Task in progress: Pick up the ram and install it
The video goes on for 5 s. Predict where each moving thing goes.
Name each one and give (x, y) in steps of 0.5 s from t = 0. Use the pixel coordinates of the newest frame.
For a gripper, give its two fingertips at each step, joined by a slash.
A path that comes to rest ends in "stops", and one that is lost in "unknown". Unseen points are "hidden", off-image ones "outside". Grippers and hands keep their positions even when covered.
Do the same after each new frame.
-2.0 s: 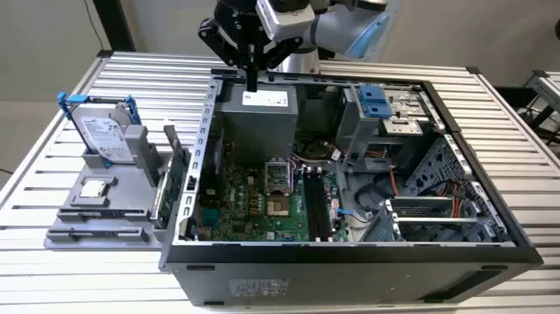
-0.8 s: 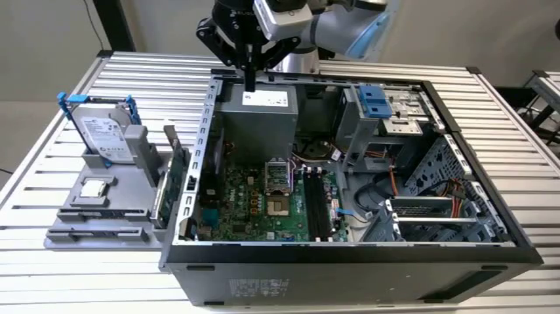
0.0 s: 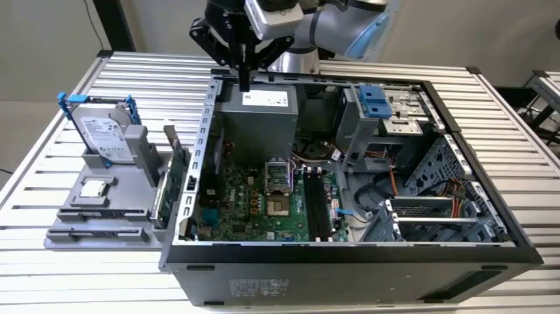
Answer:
gripper: (246, 87)/(246, 87) (242, 87)/(242, 87) (238, 87)/(238, 87) (234, 87)/(234, 87) (230, 87)/(230, 87) (226, 87)/(226, 87) (222, 86)/(222, 86) (219, 86)/(219, 86) (215, 86)/(215, 86) (211, 86)/(211, 86) (207, 86)/(207, 86)

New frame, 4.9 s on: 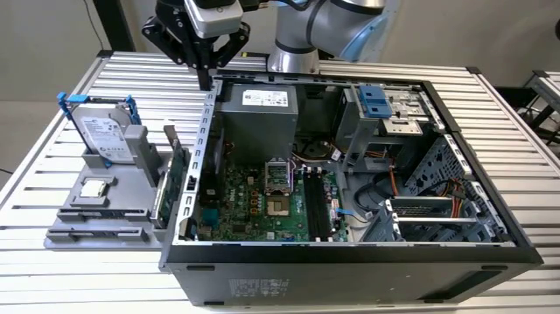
gripper: (208, 86)/(208, 86) (203, 86)/(203, 86) (199, 86)/(199, 86) (196, 86)/(196, 86) (192, 85)/(192, 85) (189, 85)/(189, 85) (185, 85)/(185, 85) (181, 85)/(181, 85) (176, 85)/(176, 85) (169, 85)/(169, 85) (163, 84)/(163, 84)

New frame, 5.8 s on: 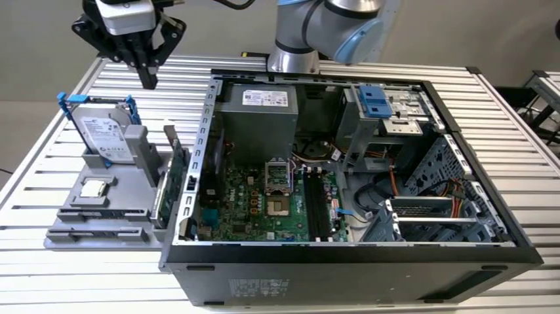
gripper: (152, 84)/(152, 84) (145, 84)/(145, 84) (139, 84)/(139, 84) (133, 83)/(133, 83) (127, 83)/(127, 83) (120, 83)/(120, 83) (114, 83)/(114, 83) (108, 83)/(108, 83) (100, 82)/(100, 82) (93, 82)/(93, 82) (87, 82)/(87, 82)

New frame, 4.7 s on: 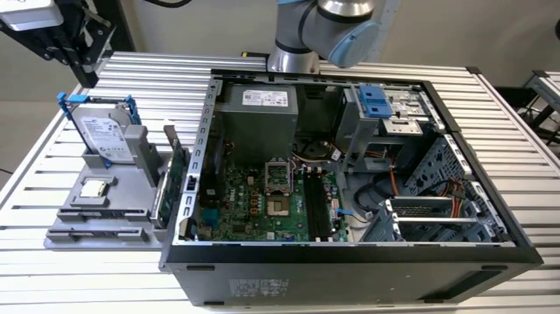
gripper: (90, 82)/(90, 82) (84, 82)/(84, 82) (78, 81)/(78, 81) (71, 81)/(71, 81) (66, 81)/(66, 81) (65, 81)/(65, 81) (65, 81)/(65, 81) (64, 83)/(64, 83) (62, 84)/(62, 84) stops

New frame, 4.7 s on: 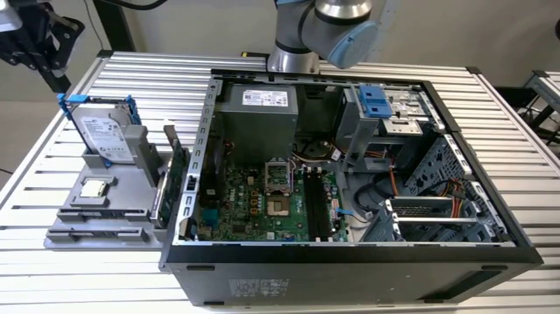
gripper: (61, 87)/(61, 87) (60, 88)/(60, 88) (59, 89)/(59, 89) (58, 91)/(58, 91) (57, 92)/(57, 92) (56, 93)/(56, 93) (55, 94)/(55, 94) (54, 96)/(54, 96) stops

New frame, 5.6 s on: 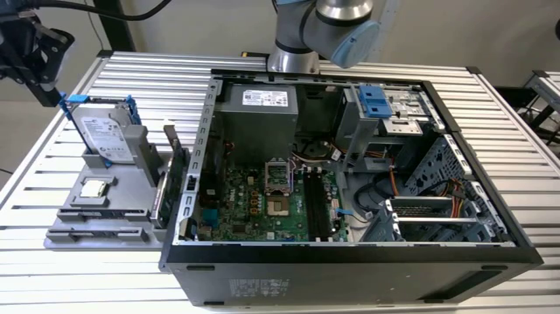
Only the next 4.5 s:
gripper: (51, 100)/(51, 100) (49, 103)/(49, 103) (47, 106)/(47, 106) (44, 111)/(44, 111) (40, 116)/(40, 116) (37, 120)/(37, 120) (34, 124)/(34, 124) (31, 128)/(31, 128) stops

